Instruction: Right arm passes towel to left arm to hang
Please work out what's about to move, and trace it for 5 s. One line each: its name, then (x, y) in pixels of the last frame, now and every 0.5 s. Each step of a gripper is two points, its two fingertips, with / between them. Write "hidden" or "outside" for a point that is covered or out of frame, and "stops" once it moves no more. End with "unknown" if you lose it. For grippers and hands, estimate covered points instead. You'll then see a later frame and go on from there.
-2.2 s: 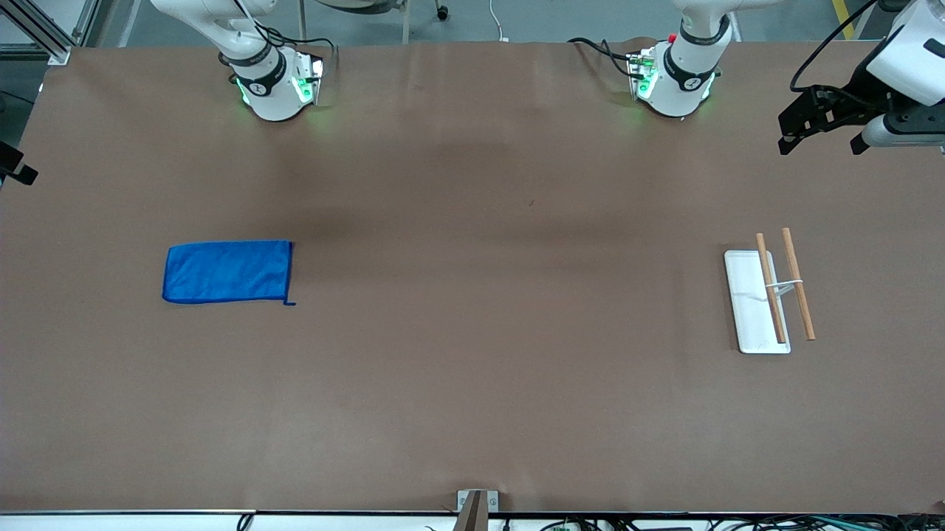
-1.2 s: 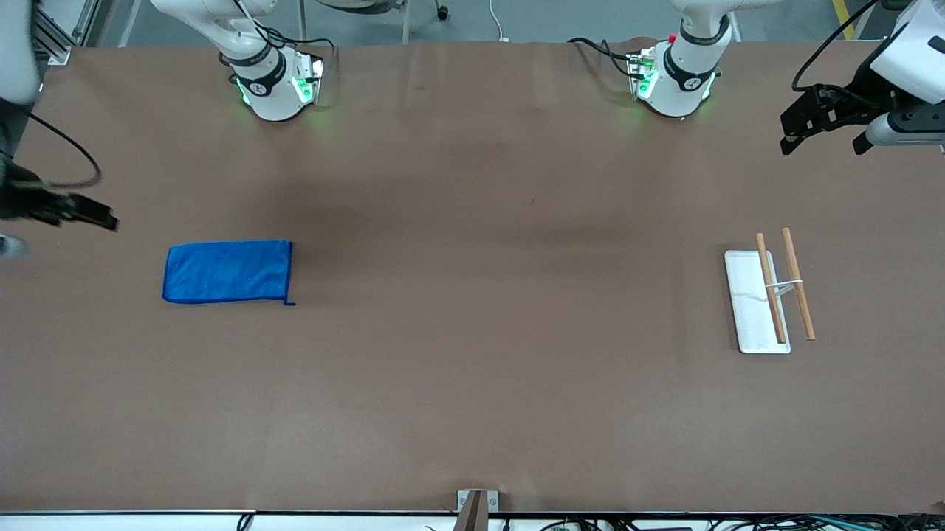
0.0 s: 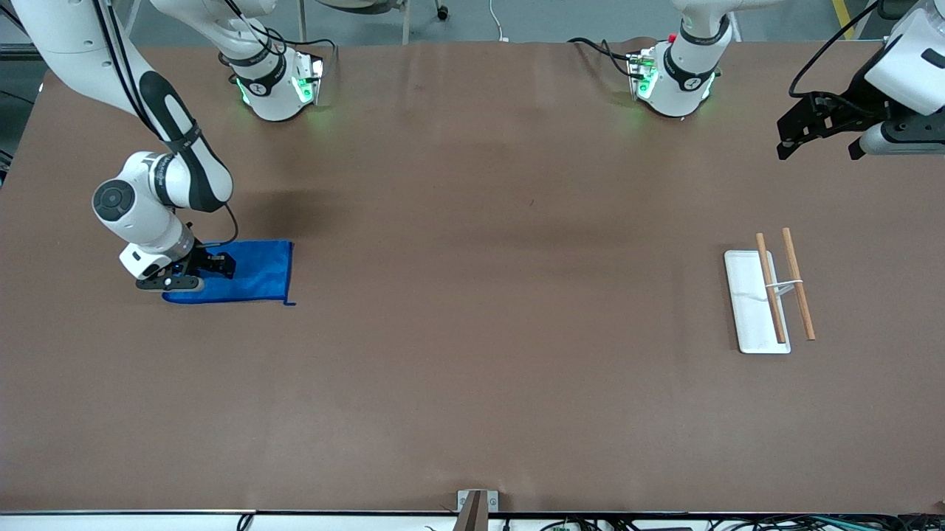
blue towel: (227, 271) (230, 272) (217, 272) (243, 268) (346, 267) (444, 230) (488, 199) (503, 185) stops
robot's left gripper: (782, 155)/(847, 155) (781, 155)/(847, 155) (781, 155)/(846, 155) (773, 154)/(837, 155) (684, 161)/(725, 176) (610, 193)/(628, 207) (587, 219)/(590, 231) (556, 213)/(543, 222) (541, 202)/(522, 208) (541, 205)/(523, 210) (532, 203)/(523, 206)
robot's right gripper: (198, 277)/(229, 276) (211, 276)/(219, 276) (200, 271)/(202, 271) (208, 263)/(210, 263) (332, 266)/(334, 265) (438, 224)/(440, 223) (479, 192)/(480, 192) (501, 176)/(501, 176) stops

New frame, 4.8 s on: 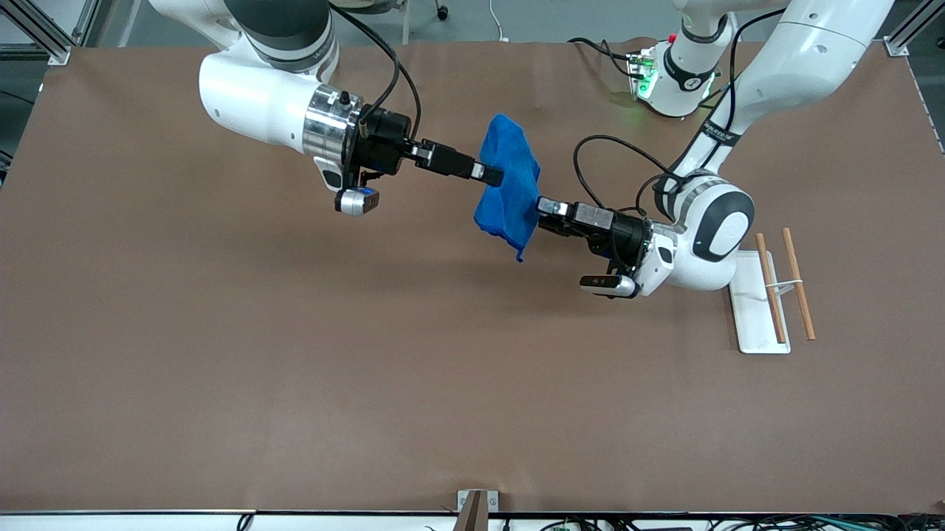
blue towel: (508, 186) (515, 193) (524, 205) (629, 267) (661, 263) (751, 276) (785, 278) (801, 281) (806, 283) (795, 284) (775, 284)
robot's left gripper: (538, 203)/(522, 208) (531, 207)/(530, 208) (561, 221)/(561, 221) (617, 236)/(617, 236) (697, 258)/(697, 257) (783, 260)/(784, 259) (834, 266)/(835, 266) (857, 284)/(858, 284) (865, 289)/(866, 289) (864, 288)/(870, 289) (855, 287)/(888, 290)
robot's right gripper: (502, 180)/(502, 180) (502, 180)/(502, 180) (493, 189)/(497, 190) (392, 244)/(415, 245) (237, 272)/(275, 278) (71, 218)/(119, 233) outside/(53, 174) outside/(50, 186) outside/(52, 179) outside/(49, 175) outside/(43, 176)

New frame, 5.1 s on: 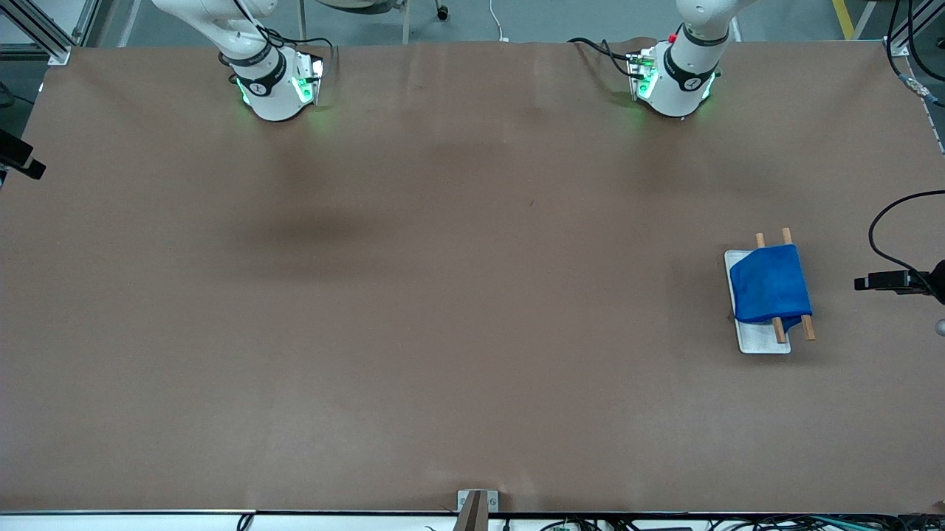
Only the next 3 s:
robot's left gripper: (858, 286)/(896, 289) (868, 264)/(918, 262) (899, 213)/outside (875, 189)/outside (821, 166)/(892, 172) (787, 149)/(855, 152) (792, 145)/(860, 148)
robot's right gripper: outside/(42, 176) outside/(26, 175) stops

